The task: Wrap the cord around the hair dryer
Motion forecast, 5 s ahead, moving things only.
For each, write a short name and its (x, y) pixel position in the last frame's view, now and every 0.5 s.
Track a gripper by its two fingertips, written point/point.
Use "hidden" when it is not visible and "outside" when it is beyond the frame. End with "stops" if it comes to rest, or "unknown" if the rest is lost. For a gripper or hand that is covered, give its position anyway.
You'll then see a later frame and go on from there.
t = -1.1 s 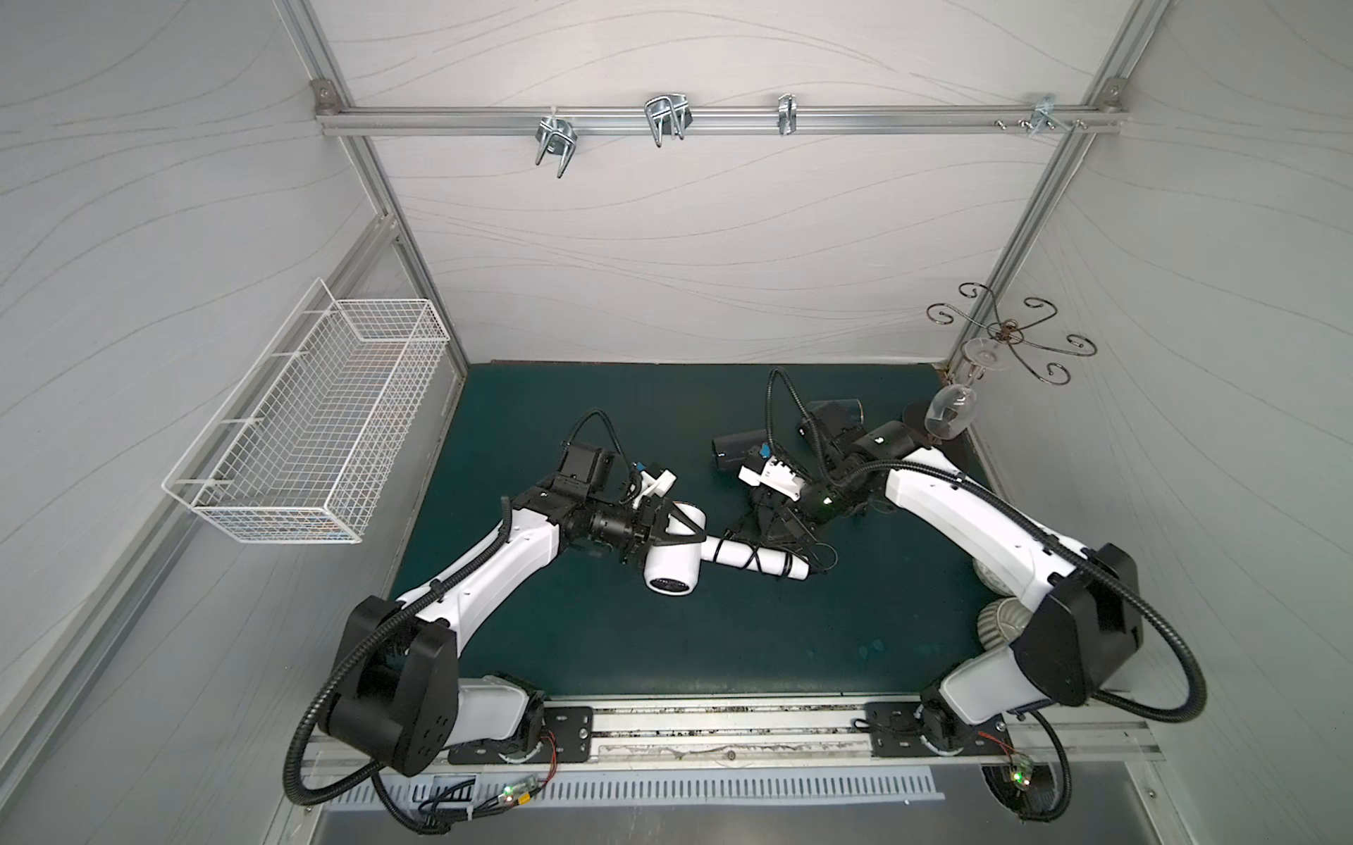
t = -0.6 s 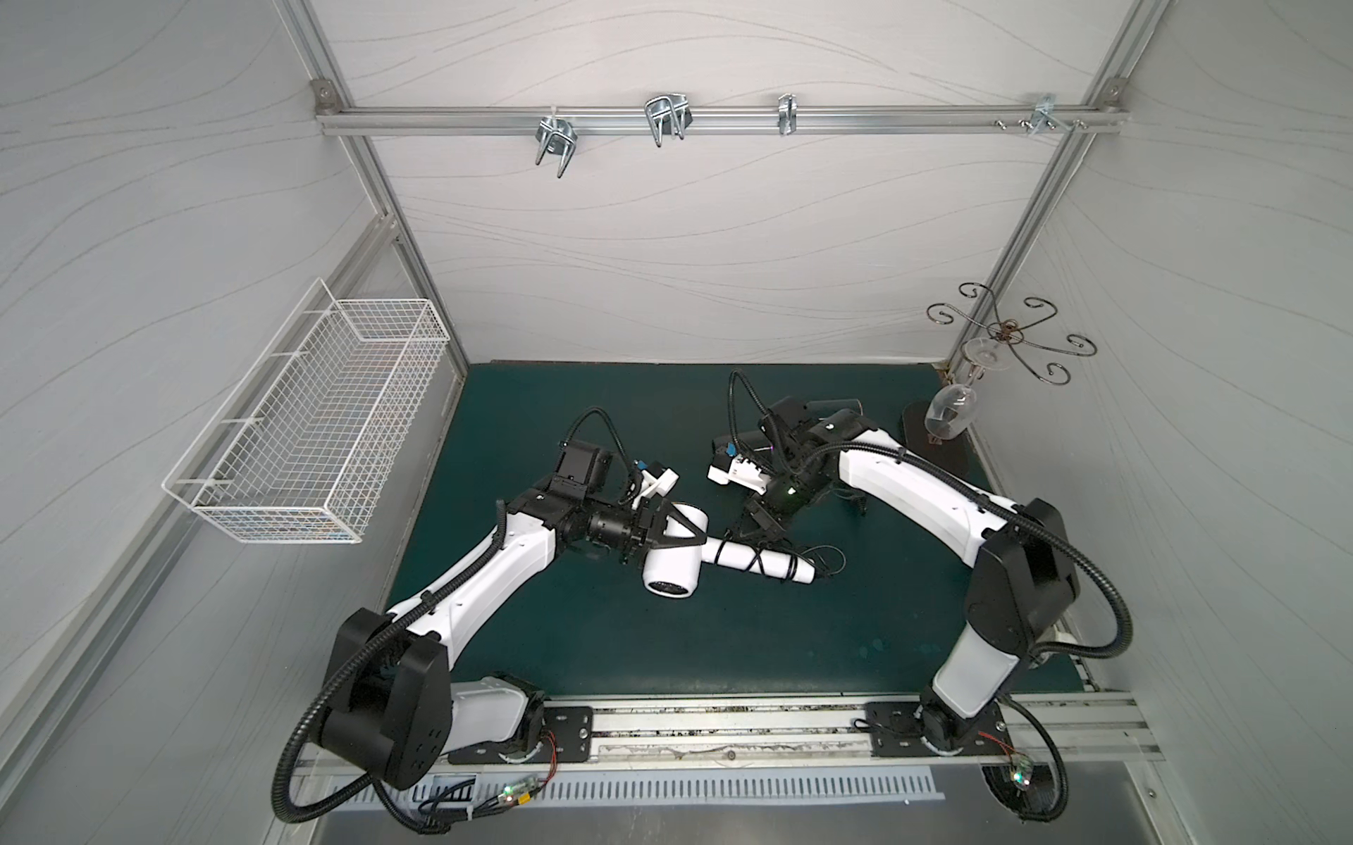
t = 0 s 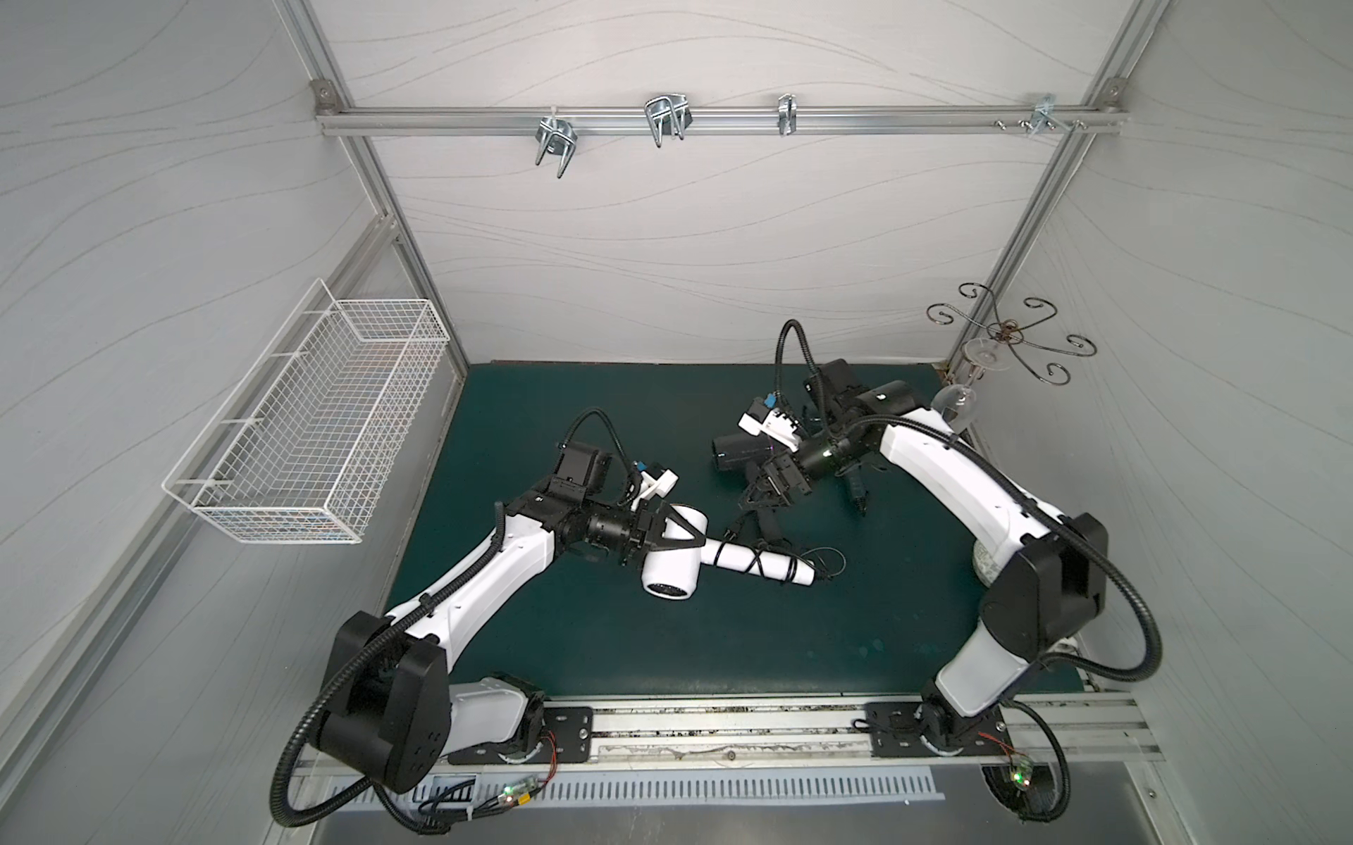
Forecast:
white hair dryer with black cord: (717, 556) (717, 556) (717, 556) (717, 556) (713, 558) (709, 558) (705, 554) (699, 551) (681, 564) (665, 563) (653, 562)
left gripper: (706, 541)/(689, 547) (706, 541)/(689, 547) (705, 541)/(688, 547) (704, 541)/(687, 547) (705, 543)/(687, 548) (706, 542)/(687, 546) (704, 536)/(685, 540) (695, 523)/(677, 529) (670, 490)/(662, 507) (663, 497)/(654, 516) (657, 503)/(649, 522)
right gripper: (742, 496)/(751, 505) (767, 507)/(776, 526) (769, 568)/(801, 588) (765, 600)/(810, 621) (759, 600)/(796, 612) (755, 601)/(787, 606) (749, 597)/(780, 603) (739, 593)/(768, 601) (712, 591)/(736, 604) (689, 584)/(713, 599) (674, 579)/(698, 596)

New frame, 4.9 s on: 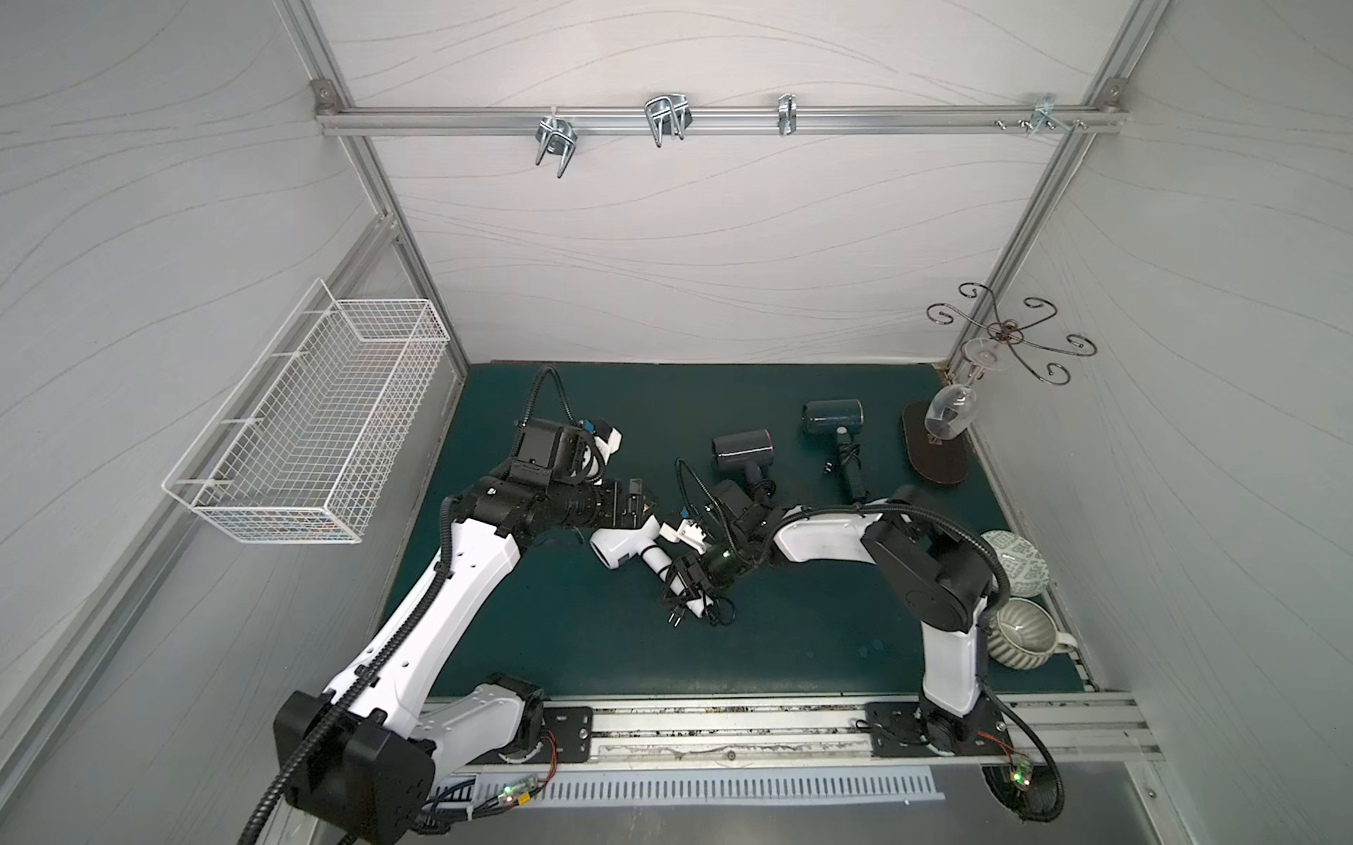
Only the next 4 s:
left gripper: (657, 503)/(649, 522) (657, 501)/(649, 522) (625, 505)/(621, 531) (592, 512)/(591, 539) (580, 509)/(580, 534) (578, 501)/(578, 526) (574, 497)/(576, 521) stops
right gripper: (672, 579)/(696, 596) (682, 573)/(702, 593) (751, 515)/(772, 535) (818, 482)/(834, 506) (843, 484)/(851, 512) stops

